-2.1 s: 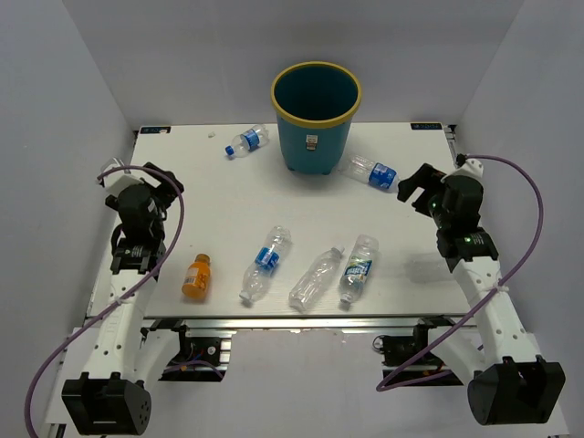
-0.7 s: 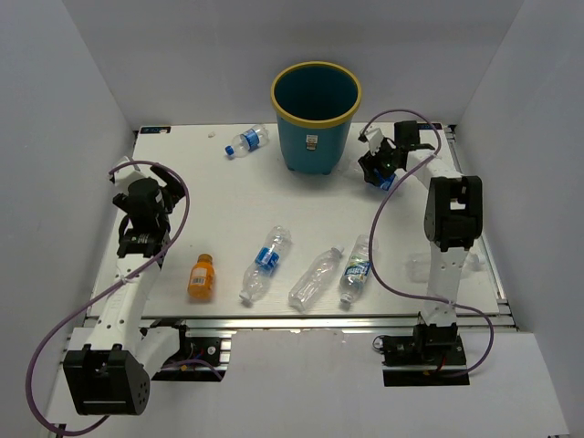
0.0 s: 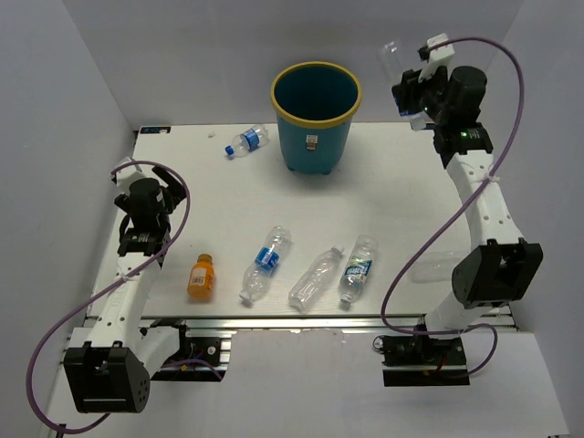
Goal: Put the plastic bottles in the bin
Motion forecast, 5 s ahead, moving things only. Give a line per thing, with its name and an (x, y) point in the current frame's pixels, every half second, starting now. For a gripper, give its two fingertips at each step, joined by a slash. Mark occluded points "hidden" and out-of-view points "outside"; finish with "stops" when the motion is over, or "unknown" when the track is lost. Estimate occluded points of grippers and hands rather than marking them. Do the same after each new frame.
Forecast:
clear bottle with blue label: (402, 86) (299, 72) hidden (325, 110) (315, 111) stops
orange bottle: (201, 277) (199, 277) (201, 277) (205, 280) (220, 281) (260, 175) (295, 79) hidden hidden hidden hidden
clear bottle with green and blue label: (359, 269) (359, 269) (359, 269) (359, 269) (359, 269) (359, 269) (359, 269) (359, 269) (362, 263) (369, 228) (345, 91)
robot's left gripper: (151, 201)/(175, 181) (156, 205)/(181, 186) (171, 225)/(191, 203) (191, 272)/(211, 250) (212, 284)/(229, 271) (234, 156)/(251, 143) (289, 77)/(313, 70) (270, 50)/(300, 47) (220, 192)/(247, 184) (222, 204)/(249, 195) (237, 207)/(263, 202)
robot's right gripper: (392, 87)/(407, 81) (292, 72)/(312, 60) (306, 77)/(329, 63) (317, 118)/(335, 99) (343, 138)/(363, 123) (390, 160)/(417, 163) (383, 193)/(408, 199) (357, 236)/(381, 239) (352, 255)/(376, 259) (360, 216)/(380, 220) (335, 59)/(359, 54)

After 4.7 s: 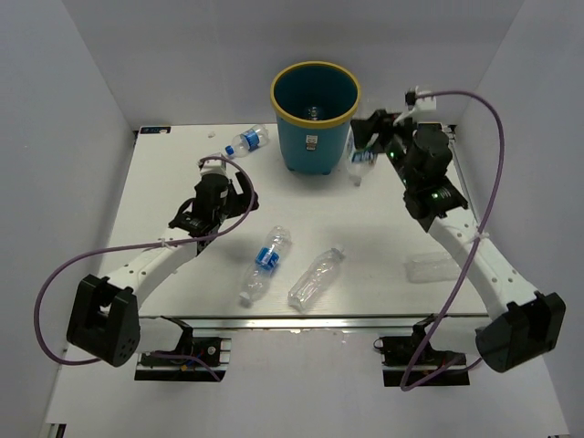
clear bottle with green and blue label: (362, 146) (333, 65) (322, 97) (315, 117) stops
tall clear bottle with blue label: (266, 264) (265, 264) (265, 265) (266, 251) (277, 159) (293, 82) (331, 91) (337, 100) stops
clear unlabeled bottle: (316, 278) (316, 278) (316, 278) (316, 278) (316, 278) (316, 278) (316, 278) (316, 278) (316, 278) (308, 269) (303, 157)
robot's left gripper: (229, 202)/(256, 195) (243, 211)/(269, 208) (253, 232)/(278, 233) (258, 254)/(280, 257) (271, 196)/(287, 197) (286, 51)/(305, 48) (298, 63)/(330, 60) (206, 128)/(242, 120) (191, 207)/(221, 194) (182, 213)/(211, 198) (167, 204)/(192, 184)
robot's right gripper: (352, 120)/(375, 119) (313, 32)/(343, 26) (327, 35)/(361, 29) (379, 151)/(408, 154) (374, 184)/(401, 187) (370, 188)/(396, 191) (346, 222)/(364, 200) (306, 254)/(295, 224) (329, 290)/(307, 270) (306, 282)/(298, 274) (295, 164)/(300, 149)

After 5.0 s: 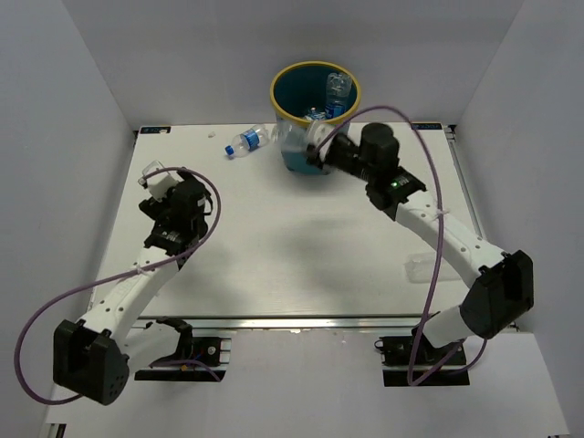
tall clear bottle with blue label: (336, 100) (336, 100) (330, 108) (327, 113) stops
clear unlabeled bottle: (303, 142) (319, 70) (306, 99) stops
wide clear unlabeled bottle: (443, 266) (443, 266) (443, 266) (443, 266) (442, 269) (415, 194) (358, 91) (327, 68) (322, 89) stops
robot's left gripper: (165, 204)/(190, 184) (166, 205)/(191, 186) (167, 200)/(191, 181) (168, 192)/(192, 173) (170, 190)/(193, 171) (170, 192)/(194, 174) (182, 183)/(208, 170) (221, 128)/(246, 134) (240, 135)/(260, 143) (242, 139)/(261, 148) (239, 144)/(255, 148)
robot's right gripper: (297, 150)/(304, 135) (310, 67)/(325, 61) (331, 90)/(360, 82) (435, 202)/(460, 221) (443, 252)/(462, 277) (421, 216)/(436, 228) (340, 61)/(362, 52) (310, 80)/(337, 68) (357, 65)/(395, 53) (366, 110)/(403, 99) (377, 129)/(414, 122)

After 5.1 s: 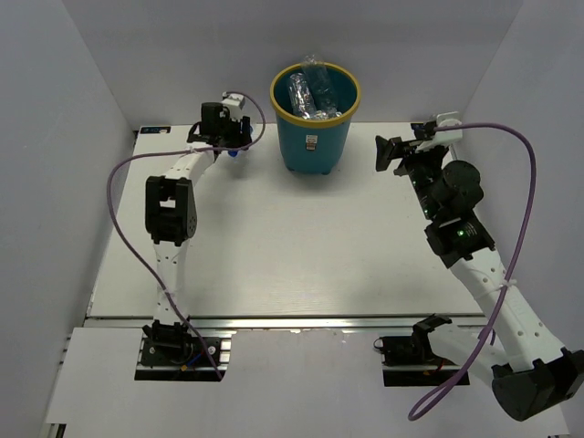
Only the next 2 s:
small bottle with blue cap: (241, 137) (261, 45) (317, 101) (325, 103) (328, 103)
robot's left gripper: (234, 136)/(250, 140) (254, 53)/(275, 59) (313, 80)/(338, 91) (206, 99)/(239, 94) (149, 211)/(171, 190)
robot's right gripper: (378, 135)/(414, 129) (386, 161)/(420, 159) (388, 166)/(422, 166) (392, 175)/(422, 182) (415, 190)/(440, 207)

